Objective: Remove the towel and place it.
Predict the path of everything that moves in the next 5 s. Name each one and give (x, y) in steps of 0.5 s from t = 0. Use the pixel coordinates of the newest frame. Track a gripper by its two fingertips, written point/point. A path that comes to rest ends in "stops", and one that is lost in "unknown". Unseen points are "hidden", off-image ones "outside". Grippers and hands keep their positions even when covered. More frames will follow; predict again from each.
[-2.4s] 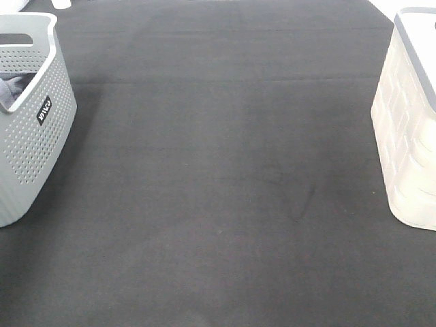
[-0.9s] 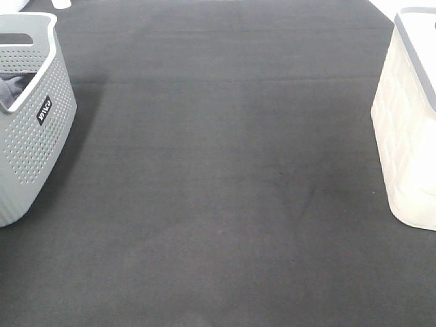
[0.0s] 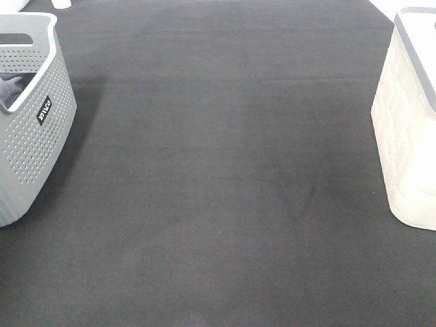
grey-purple towel: (11, 90) (11, 90) (11, 90) (11, 74) (35, 52) (89, 38) (121, 46) (175, 64) (196, 72) (219, 77) (260, 85)
right gripper: outside outside outside outside outside outside outside (319, 49)/(341, 23) (270, 40)/(293, 18) (254, 31)/(274, 11) (254, 36)/(276, 14)

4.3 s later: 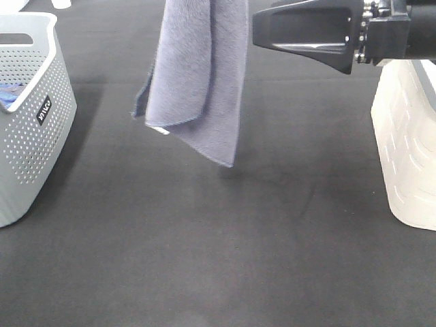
grey-purple towel: (200, 74) (241, 81) (282, 89) (267, 74) (265, 85) (265, 92) (264, 94) (290, 78) (257, 62) (227, 43) (222, 38)
right gripper: (253, 29)/(272, 10) (254, 34)/(275, 12) (255, 38)/(278, 15) (241, 80)/(265, 63) (246, 116)/(257, 107) (283, 110)/(286, 104) (329, 90)/(329, 83) (370, 16)/(371, 11) outside outside (293, 31)/(297, 33)

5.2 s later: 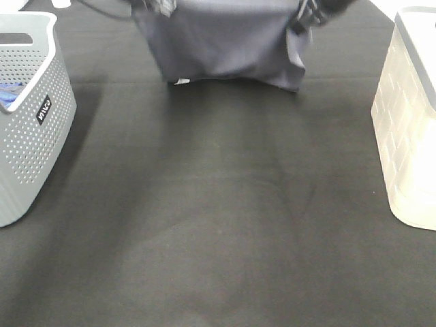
grey-purple towel: (225, 42) (224, 92) (226, 112) (227, 130) (221, 148) (217, 158) (217, 168) (217, 173) (216, 175) stops
left gripper: (142, 18)/(146, 17) (141, 94)/(145, 92) (137, 129)/(141, 126) (126, 161)/(131, 158) (111, 191)/(116, 189) (102, 200)/(108, 198) (93, 199)/(99, 197) (87, 206)/(92, 204) (82, 224)/(87, 222) (92, 206)/(86, 200) (89, 151)/(72, 142)
right gripper: (293, 31)/(297, 33) (298, 90)/(303, 92) (303, 136)/(308, 138) (306, 166)/(312, 169) (303, 187)/(310, 190) (302, 211)/(308, 213) (305, 230)/(314, 230) (305, 236)/(327, 231) (305, 217)/(335, 208) (307, 194)/(336, 190) (295, 194)/(326, 189)

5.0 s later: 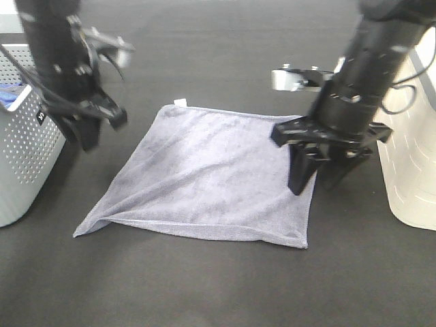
right gripper: (295, 194)/(326, 189) (278, 204)/(309, 198) (255, 193)/(286, 183) (275, 229)/(305, 215) (293, 265)/(326, 249) (273, 245)/(301, 229) (262, 245)/(289, 229) (292, 277)/(320, 260) (282, 273)/(310, 256) (253, 251)/(281, 236) (274, 279)/(302, 263)

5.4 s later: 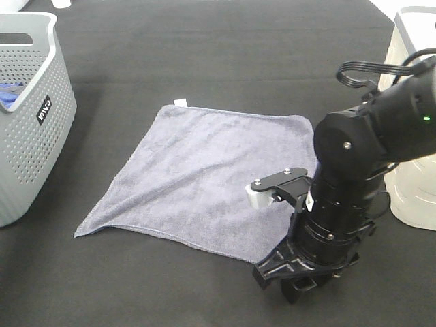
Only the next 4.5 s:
right gripper: (291, 302)/(319, 285) (305, 275)/(333, 263) (355, 185)/(376, 175) (408, 90)/(421, 82) outside outside outside outside outside outside

